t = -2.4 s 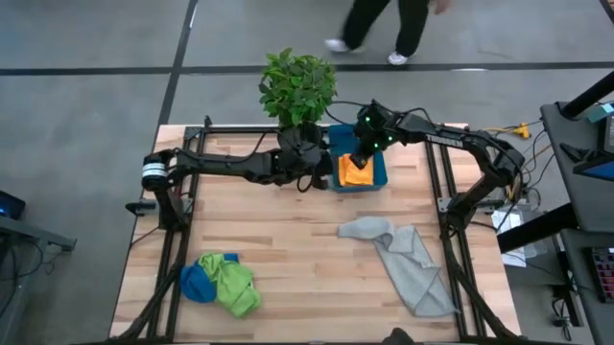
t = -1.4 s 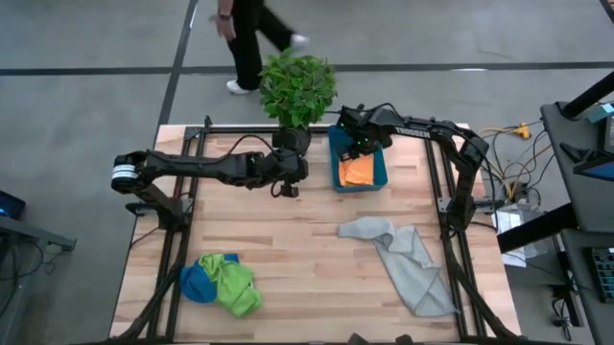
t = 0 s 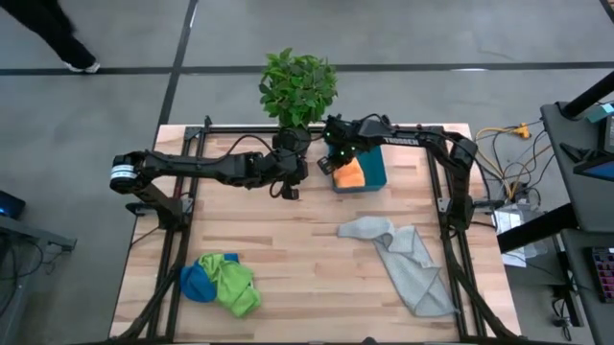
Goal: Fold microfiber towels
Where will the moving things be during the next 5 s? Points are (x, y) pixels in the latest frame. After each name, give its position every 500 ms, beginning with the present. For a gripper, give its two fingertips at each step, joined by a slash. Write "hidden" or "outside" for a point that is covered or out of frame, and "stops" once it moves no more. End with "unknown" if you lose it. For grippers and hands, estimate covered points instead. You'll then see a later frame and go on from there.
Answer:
robot's left gripper: (304, 158)/(305, 167) (303, 158)/(304, 167) (304, 159)/(305, 168) (304, 160)/(305, 169) (304, 161)/(306, 169) (305, 160)/(307, 169) (306, 160)/(307, 169) (307, 160)/(308, 169) (288, 219)/(286, 227) (257, 266)/(254, 275) (252, 269)/(247, 276)
robot's right gripper: (332, 166)/(332, 166) (331, 154)/(335, 152) (337, 169)/(337, 169) (334, 158)/(334, 158) (340, 150)/(340, 150) (336, 161)/(336, 161) (349, 164)/(349, 164) (358, 151)/(358, 151) (361, 185)/(361, 185) (363, 210)/(363, 210) (365, 222)/(365, 222)

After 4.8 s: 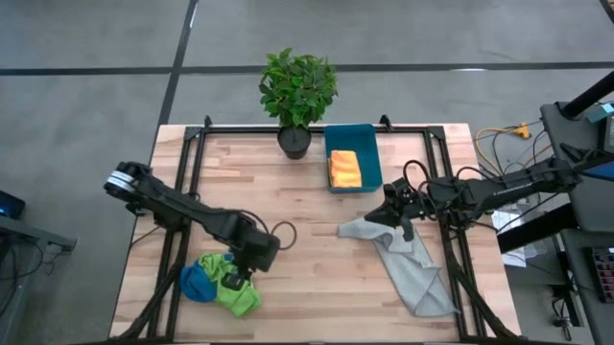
green towel: (231, 284) (231, 284) (231, 284) (238, 282) (243, 274) (248, 267) (250, 262) (247, 254) (241, 251) (238, 250) (239, 244)
robot's left gripper: (253, 271)/(249, 278) (251, 269)/(247, 276) (246, 274)/(244, 277) (246, 270)/(246, 270) (234, 249)/(234, 249) (241, 230)/(241, 230) (241, 247)/(241, 247) (238, 238)/(238, 238) (228, 239)/(228, 239) (226, 238)/(226, 238) (225, 224)/(225, 224)
robot's right gripper: (364, 219)/(364, 219) (365, 223)/(365, 223) (365, 223)/(365, 223) (365, 223)/(365, 223) (360, 224)/(360, 224) (358, 220)/(358, 220) (300, 244)/(298, 237) (248, 255)/(246, 245) (238, 247)/(237, 237) (238, 241)/(238, 232) (242, 243)/(242, 237)

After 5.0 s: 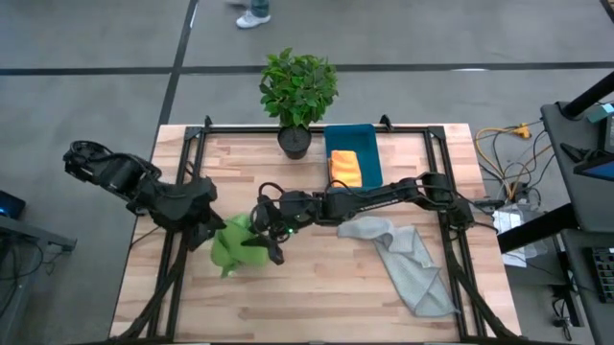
green towel: (239, 244) (236, 242) (240, 237) (259, 236) (287, 247) (315, 259) (319, 266) (320, 273) (320, 264) (321, 261) (321, 267)
blue towel: hidden hidden (224, 231) (225, 235) (235, 235) (245, 236) stops
robot's left gripper: (225, 224)/(225, 224) (214, 211)/(214, 211) (206, 214)/(206, 214) (204, 215)/(204, 215) (226, 220)/(226, 220) (277, 227)/(277, 228) (320, 237)/(315, 252) (321, 269)/(309, 279) (322, 263)/(313, 273) (318, 237)/(313, 250) (316, 250)/(308, 261)
robot's right gripper: (242, 243)/(242, 237) (246, 245)/(245, 244) (251, 232)/(251, 232) (274, 216)/(274, 216) (280, 219)/(280, 219) (312, 250)/(312, 250) (326, 268)/(326, 268) (328, 267)/(328, 267) (328, 255)/(328, 255) (329, 254)/(329, 254) (330, 250)/(330, 250)

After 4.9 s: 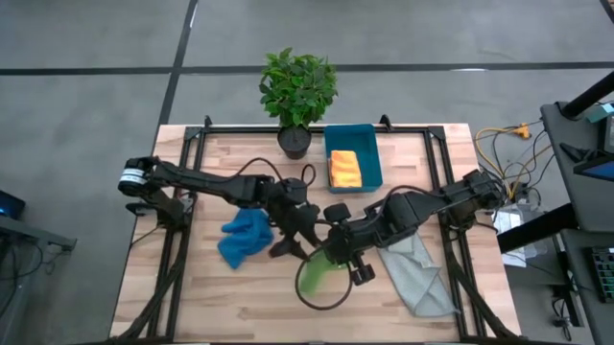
green towel: (320, 267) (322, 265) (320, 262) (320, 267) (315, 253) (305, 242) (291, 234) (300, 231) (310, 227) (319, 224) (355, 267)
robot's left gripper: (317, 249)/(310, 260) (313, 252)/(306, 262) (311, 254)/(305, 264) (310, 261)/(309, 263) (294, 246)/(294, 246) (287, 219)/(287, 219) (275, 206)/(275, 206) (271, 201)/(271, 201) (264, 194)/(264, 194) (263, 203)/(263, 203) (250, 262)/(250, 262)
robot's right gripper: (330, 252)/(330, 252) (328, 244)/(328, 244) (327, 243)/(327, 242) (327, 240)/(327, 239) (327, 237)/(327, 237) (321, 241)/(321, 239) (306, 243)/(306, 240) (311, 246)/(311, 245) (339, 231)/(339, 231) (368, 233)/(368, 233) (392, 280)/(392, 280)

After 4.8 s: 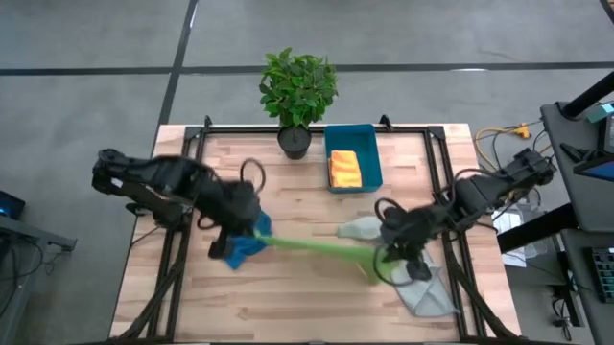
green towel: (338, 256) (381, 283) (379, 288) (369, 274) (365, 269) (356, 264) (342, 266) (332, 283) (322, 299) (321, 290) (320, 281)
robot's left gripper: (252, 236)/(252, 236) (264, 276)/(264, 276) (338, 251)/(338, 254) (348, 254)/(345, 267) (343, 239)/(344, 251) (320, 243)/(320, 243) (270, 246)/(270, 246) (251, 306)/(251, 306) (268, 263)/(268, 263) (272, 244)/(272, 244) (271, 234)/(271, 234)
robot's right gripper: (384, 264)/(384, 264) (386, 292)/(386, 292) (384, 289)/(384, 289) (372, 266)/(372, 266) (372, 262)/(372, 262) (375, 260)/(375, 260) (380, 271)/(380, 271) (385, 313)/(385, 313) (362, 273)/(362, 273) (358, 249)/(358, 249) (357, 243)/(357, 241)

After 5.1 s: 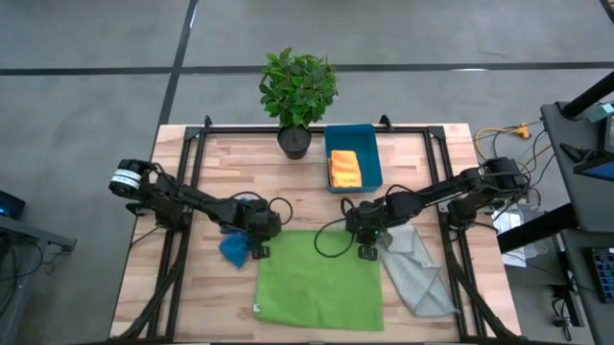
blue towel: (242, 236) (241, 233) (234, 228) (225, 221) (222, 217) stops
robot's left gripper: (271, 232)/(271, 233) (263, 214)/(265, 222) (241, 215)/(244, 222) (232, 192)/(235, 199) (261, 230)/(259, 238) (242, 285)/(239, 295) (253, 309)/(250, 319) (256, 315)/(253, 324) (252, 309)/(250, 316) (253, 313)/(253, 313) (254, 312)/(254, 312)
robot's right gripper: (356, 240)/(356, 238) (361, 231)/(362, 227) (385, 212)/(385, 212) (379, 198)/(379, 198) (358, 248)/(358, 248) (356, 301)/(356, 301) (358, 310)/(358, 310) (360, 311)/(360, 311) (371, 323)/(371, 323) (374, 334)/(374, 333) (376, 342)/(374, 330)

